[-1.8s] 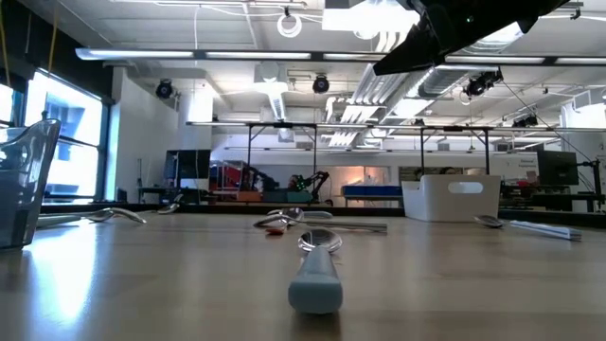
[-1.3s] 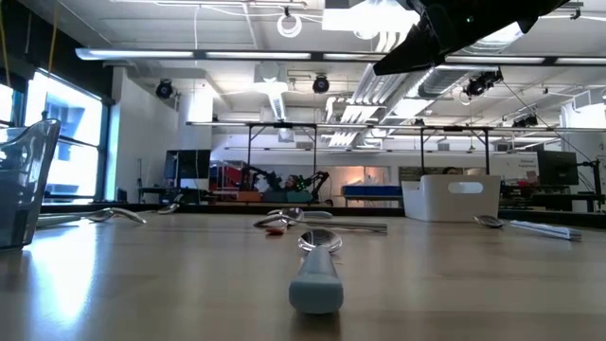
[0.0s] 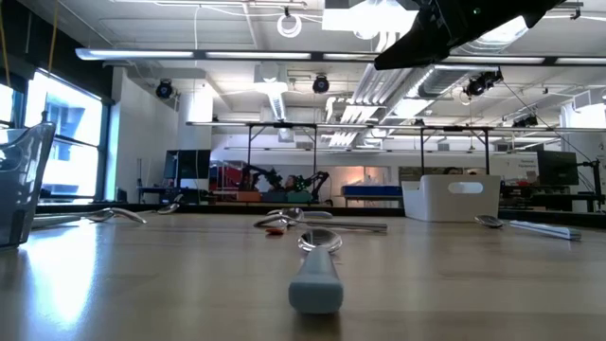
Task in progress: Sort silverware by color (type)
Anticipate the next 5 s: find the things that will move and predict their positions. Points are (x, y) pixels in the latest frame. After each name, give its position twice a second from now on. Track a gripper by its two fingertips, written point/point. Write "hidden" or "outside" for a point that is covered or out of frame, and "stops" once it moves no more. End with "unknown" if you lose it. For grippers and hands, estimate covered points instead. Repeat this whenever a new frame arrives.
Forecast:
spoon with blue-gray handle: (317, 269) (317, 269) (317, 269) (317, 269) (317, 269) (318, 269) (319, 269) (319, 269) (323, 269) (329, 269) (335, 270)
robot's left gripper: outside outside (7, 77)/(3, 77) (86, 133)/(86, 133) (75, 149)/(75, 149) (90, 113)/(90, 113) (71, 141)/(71, 141) (174, 98)/(174, 98) (230, 116)/(230, 116) (220, 130)/(220, 130) (208, 118)/(208, 118)
robot's right gripper: (375, 63)/(375, 66) (375, 63)/(375, 66) (376, 64)/(375, 67) (378, 67)/(376, 70) (378, 67)/(376, 70) (377, 67)/(376, 70) (377, 66)/(376, 69) (371, 77)/(371, 81) (355, 103)/(357, 108) (317, 165)/(328, 171) (315, 219)/(327, 217)

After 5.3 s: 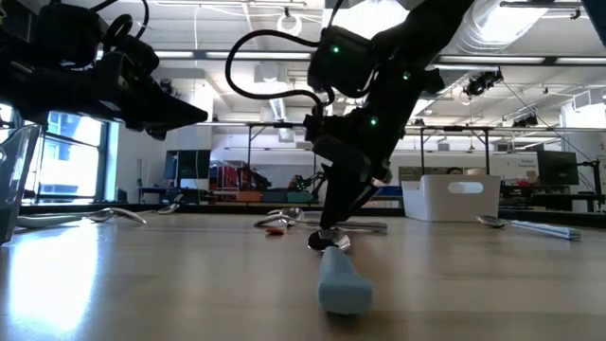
silver fork with pale handle: (324, 224) (326, 210) (357, 201) (406, 194) (456, 188) hidden hidden hidden hidden hidden hidden
robot's left gripper: (207, 116)/(207, 116) (205, 128)/(205, 128) (203, 135)/(203, 135) (203, 135)/(203, 135) (203, 135)/(203, 135) (203, 135)/(203, 135) (203, 135)/(203, 135) (202, 142)/(202, 142) (176, 172)/(176, 172) (142, 182)/(136, 181) (125, 185)/(110, 185)
robot's right gripper: (325, 229)/(333, 227) (330, 231)/(331, 232) (362, 152)/(363, 153) (434, 152)/(436, 152) (452, 181)/(454, 181) (459, 188)/(461, 188) (455, 204)/(459, 204) (427, 167)/(436, 167) (371, 108)/(372, 109) (364, 88)/(364, 88) (364, 88)/(364, 88)

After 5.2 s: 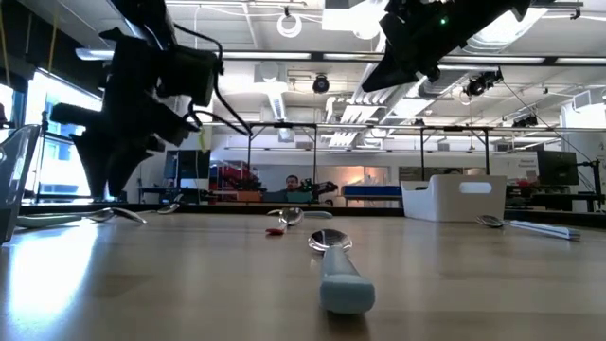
fork with red handle: (91, 215) (91, 215) (93, 215) (100, 201) (152, 168) (256, 106) (286, 69) (291, 61) (306, 56) (358, 44) hidden
robot's left gripper: (111, 194)/(94, 194) (116, 212)/(100, 214) (103, 218)/(96, 220) (100, 215)/(99, 215) (163, 169)/(163, 169) (277, 88)/(277, 87) (286, 53)/(286, 53) (286, 42)/(287, 42) (286, 48)/(288, 42) (259, 60)/(262, 46) (234, 65)/(235, 52)
robot's right gripper: (364, 89)/(364, 89) (364, 88)/(364, 88) (364, 88)/(364, 88) (364, 88)/(364, 88) (369, 76)/(369, 76) (318, 96)/(319, 96) (288, 67)/(305, 72) (290, 78)/(299, 81) (301, 73)/(301, 73) (380, 61)/(380, 61) outside

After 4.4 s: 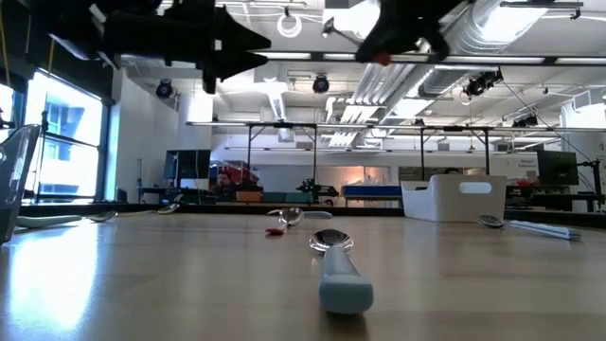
robot's left gripper: (267, 59)/(270, 45) (236, 68)/(237, 55) (232, 52)/(230, 36) (230, 38)/(224, 19) (227, 33)/(220, 13) (227, 37)/(220, 18) (227, 45)/(220, 27) (220, 84)/(218, 79) (203, 112)/(203, 112) (192, 115)/(192, 115) (186, 120)/(186, 120)
robot's right gripper: (359, 59)/(359, 60) outside outside outside outside outside outside (522, 98)/(522, 98) (389, 121)/(389, 121) (348, 152)/(352, 153) (318, 185)/(324, 185)

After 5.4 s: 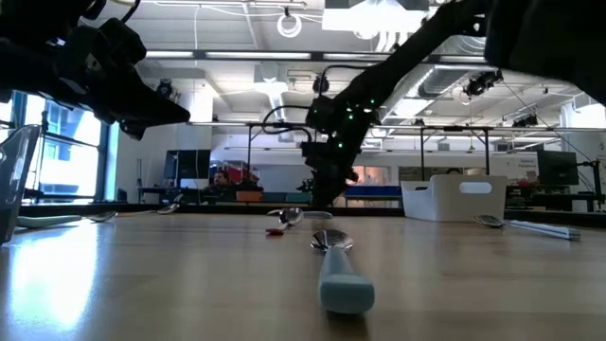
fork with gray handle: (303, 215) (304, 214) (295, 180) (275, 112) (256, 34) (240, 9) (238, 3) hidden hidden hidden hidden
spoon with pale gray-green handle: (290, 215) (288, 214) (277, 215) stops
robot's left gripper: (187, 116)/(187, 116) (190, 106)/(190, 106) (188, 84)/(188, 83) (179, 72)/(179, 72) (188, 46)/(181, 40) (238, 19)/outside outside outside outside outside outside
robot's right gripper: (315, 207)/(321, 208) (326, 217)/(328, 217) (320, 191)/(321, 191) (253, 120)/(253, 122) (267, 62)/(265, 65) (241, 21)/(240, 25) (242, 12)/(240, 17) (238, 17)/(236, 26) (249, 48)/(249, 66) (255, 69)/(257, 81) (256, 71)/(257, 83)

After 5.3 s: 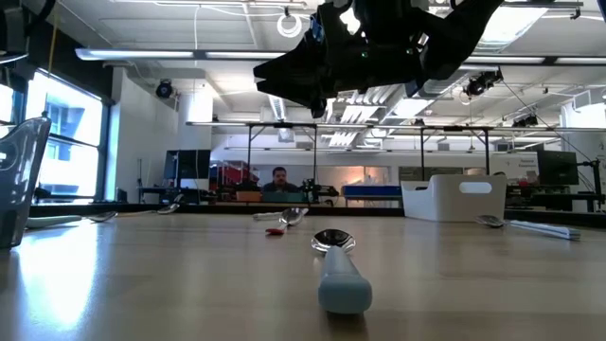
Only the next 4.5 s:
silver spoon with white handle: (528, 227) (528, 227) (528, 227) (528, 227) (528, 227) (528, 227) (528, 227) (528, 227) (528, 227) (513, 214)
robot's left gripper: outside outside outside outside (30, 122)/(30, 122) (22, 97)/(22, 97) (57, 67)/(57, 67) (107, 32)/(106, 32) (108, 35)/(108, 35) (134, 48)/(134, 48)
robot's right gripper: (256, 74)/(257, 85) (256, 74)/(257, 85) (255, 73)/(257, 84) (254, 73)/(255, 81) (255, 80)/(255, 82) (261, 81)/(261, 83) (349, 104)/(351, 106) (482, 182)/(498, 180) (507, 233)/(525, 231) (493, 224)/(494, 224)

